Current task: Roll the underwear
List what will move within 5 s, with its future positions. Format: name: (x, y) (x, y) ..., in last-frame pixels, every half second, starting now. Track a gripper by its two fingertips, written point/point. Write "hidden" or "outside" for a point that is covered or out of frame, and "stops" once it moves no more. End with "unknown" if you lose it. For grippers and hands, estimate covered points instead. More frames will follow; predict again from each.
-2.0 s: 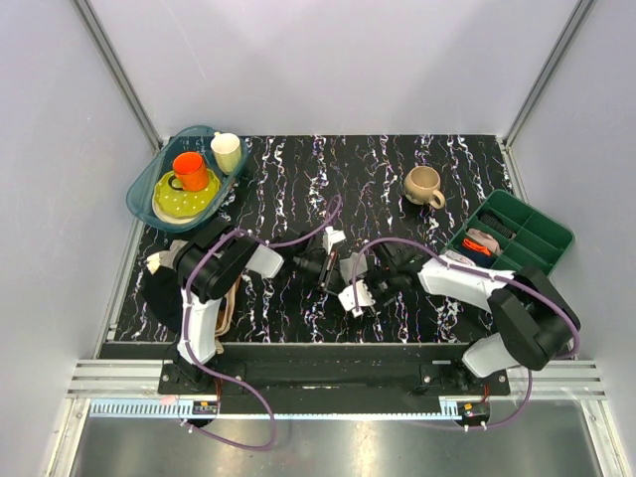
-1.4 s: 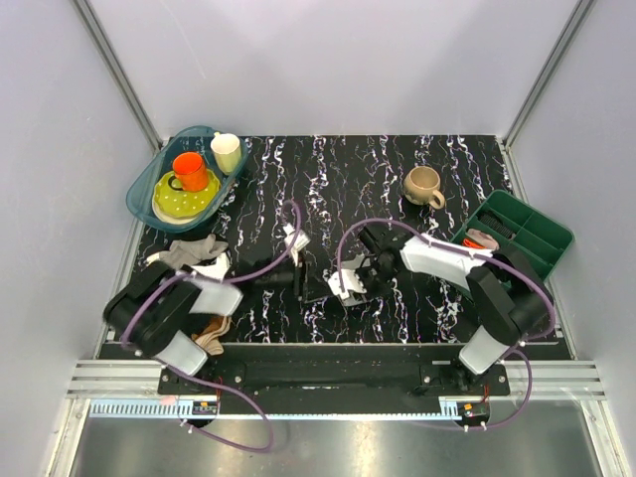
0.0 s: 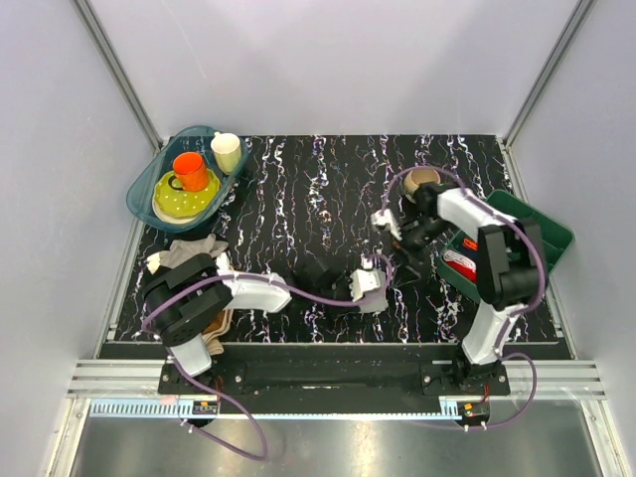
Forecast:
grey underwear: (373, 292) (370, 290) (368, 287) (366, 287) (378, 295) (388, 296) (391, 298) (393, 300) (394, 301) stops
robot's left gripper: (359, 309)/(359, 309) (361, 304)/(361, 304) (358, 300)/(358, 300) (351, 290)/(355, 291) (353, 295)/(356, 313) (368, 290)/(369, 310) (372, 295)/(372, 311) (365, 290)/(366, 313) (380, 302)/(380, 316) (383, 307)/(383, 308) (383, 307)/(383, 308)
robot's right gripper: (394, 286)/(390, 264) (402, 287)/(401, 253) (380, 309)/(370, 289) (375, 301)/(373, 299) (384, 297)/(383, 295) (387, 304)/(386, 303) (388, 304)/(387, 302) (388, 308)/(387, 306) (388, 309)/(387, 306) (393, 305)/(391, 295) (397, 296)/(398, 282)

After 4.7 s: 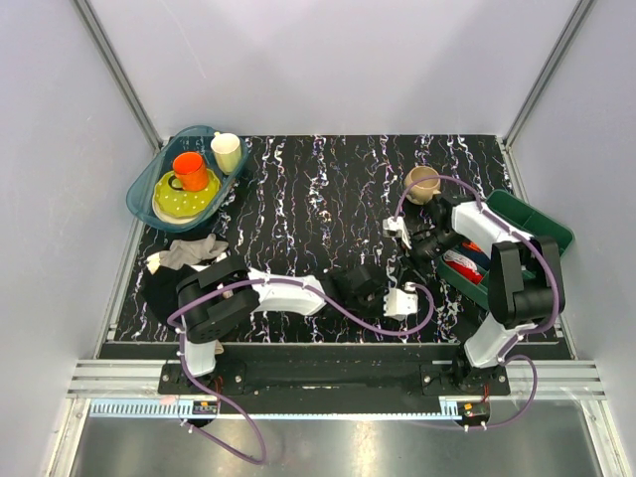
grey underwear: (397, 303) (399, 304) (401, 303) (401, 302) (401, 298) (434, 240) (503, 193) (510, 204) hidden hidden hidden
robot's left gripper: (383, 307)/(383, 308) (383, 306)/(383, 307) (386, 304)/(386, 305) (388, 301)/(388, 302) (369, 284)/(372, 298) (298, 245)/(311, 268) (283, 264)/(298, 291) (280, 262)/(296, 290) (279, 263)/(295, 291) (278, 262)/(294, 289) (257, 244)/(282, 265)
robot's right gripper: (397, 291)/(397, 279) (397, 301)/(400, 288) (396, 306)/(401, 294) (398, 306)/(399, 304) (398, 302)/(398, 301) (423, 253)/(424, 252) (510, 196)/(511, 194) (514, 208)/(515, 207) (508, 226)/(510, 223) (515, 208)/(524, 192) (490, 171)/(519, 157)

